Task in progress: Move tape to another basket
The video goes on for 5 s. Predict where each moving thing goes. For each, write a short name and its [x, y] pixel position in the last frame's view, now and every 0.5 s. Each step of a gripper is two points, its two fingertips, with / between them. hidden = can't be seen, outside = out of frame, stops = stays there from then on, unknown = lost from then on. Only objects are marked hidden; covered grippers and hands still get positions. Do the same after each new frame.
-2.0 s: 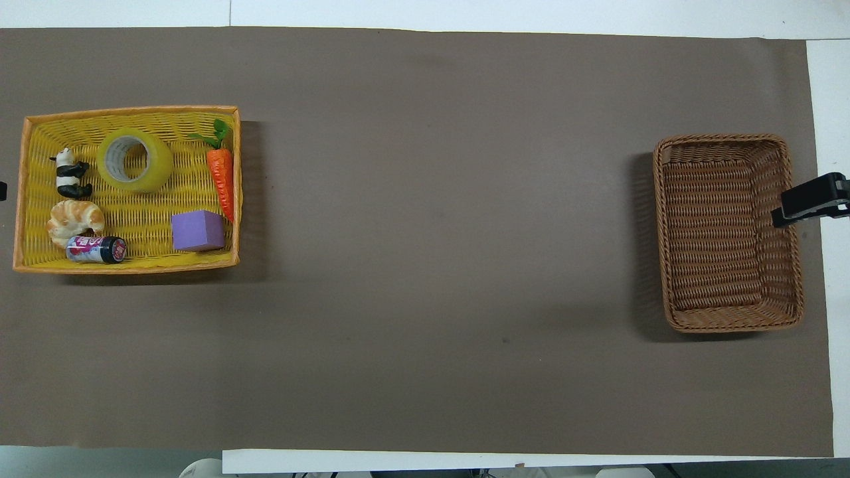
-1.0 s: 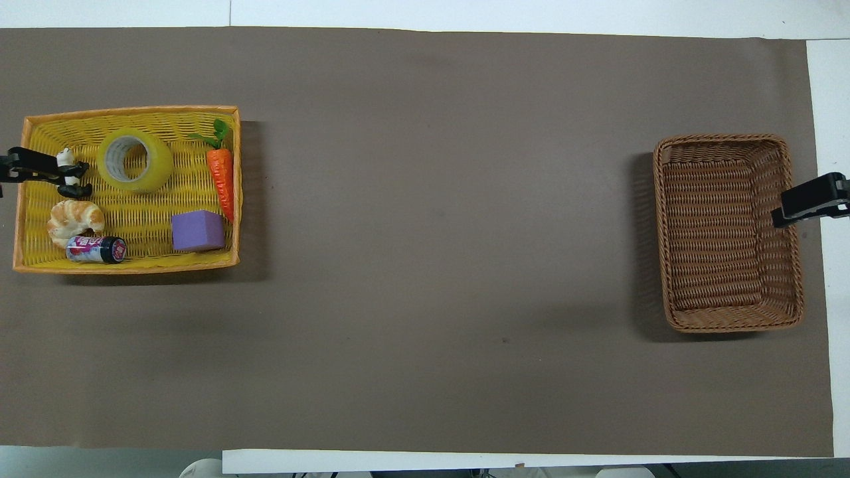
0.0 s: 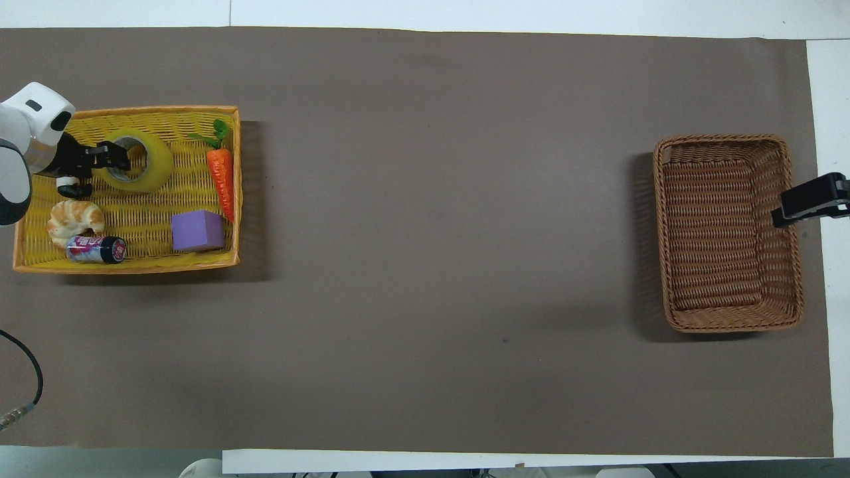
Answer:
yellow tape roll: [135, 161] [134, 160] [134, 142] [222, 124] [321, 151] [328, 155] [328, 155] [333, 160] [345, 170] [347, 175] [348, 181]
robot's left gripper: [123, 164]/[86, 171] [123, 167]/[110, 169] [118, 151]/[107, 154] [226, 132]/[215, 137] [313, 168]/[302, 172] [312, 167]/[300, 170] [312, 167]/[300, 170] [314, 171]/[303, 174] [327, 179]/[315, 182] [331, 186]/[320, 188] [330, 190]/[319, 192]
robot's right gripper: outside/[779, 219] outside/[779, 219] outside/[779, 219] outside/[779, 219] outside/[779, 219] [846, 230]/[773, 230] [692, 186]/[656, 177] [496, 159]/[480, 134] [426, 176]/[413, 148] [391, 188]/[375, 160] [385, 191]/[368, 164]

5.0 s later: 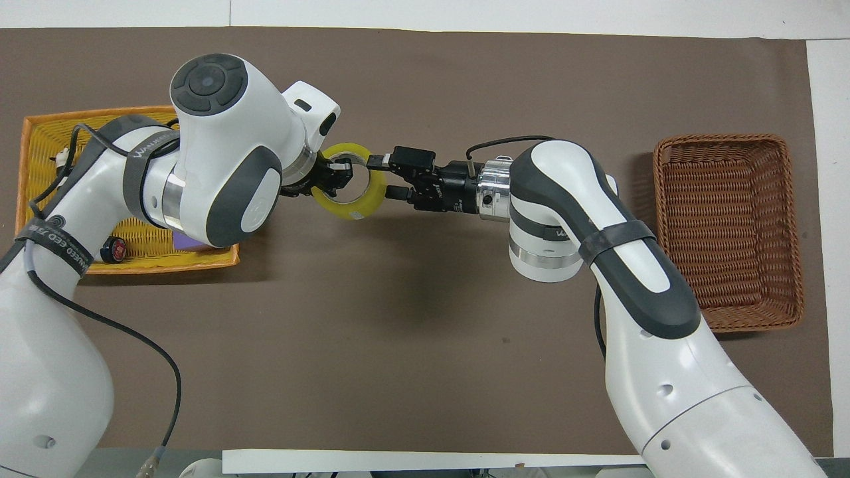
yellow tape roll: [348, 181] [348, 181] [347, 180] [349, 178] [375, 168] [524, 148] [712, 185] [727, 221] [713, 231] stops
robot's left gripper: [330, 190]/[319, 192] [330, 190]/[319, 193] [328, 190]/[317, 192] [330, 189]/[308, 194] [239, 145]/[182, 165] [22, 144]/outside [6, 139]/outside [59, 161]/outside outside outside [5, 176]/outside
robot's right gripper: [384, 191]/[368, 164] [377, 195]/[359, 168] [370, 190]/[358, 175] [371, 189]/[360, 174] [391, 185]/[378, 173] [550, 157]/[544, 146] [741, 203]/[740, 199] [741, 233]/[740, 231] [730, 240]/[728, 239] [737, 238]/[731, 237] [787, 195]/[756, 211]

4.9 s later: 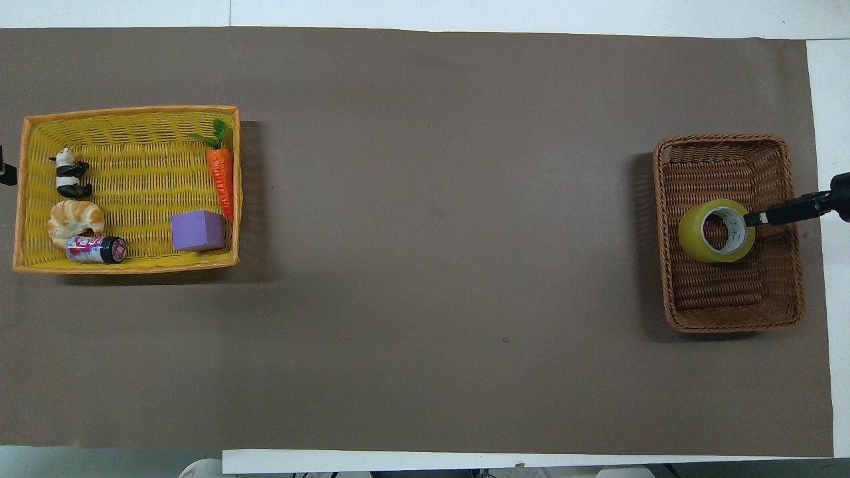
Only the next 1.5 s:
robot's right gripper: [771, 212]/[747, 220] [842, 182]/[789, 196] outside/[800, 214] outside/[787, 214]

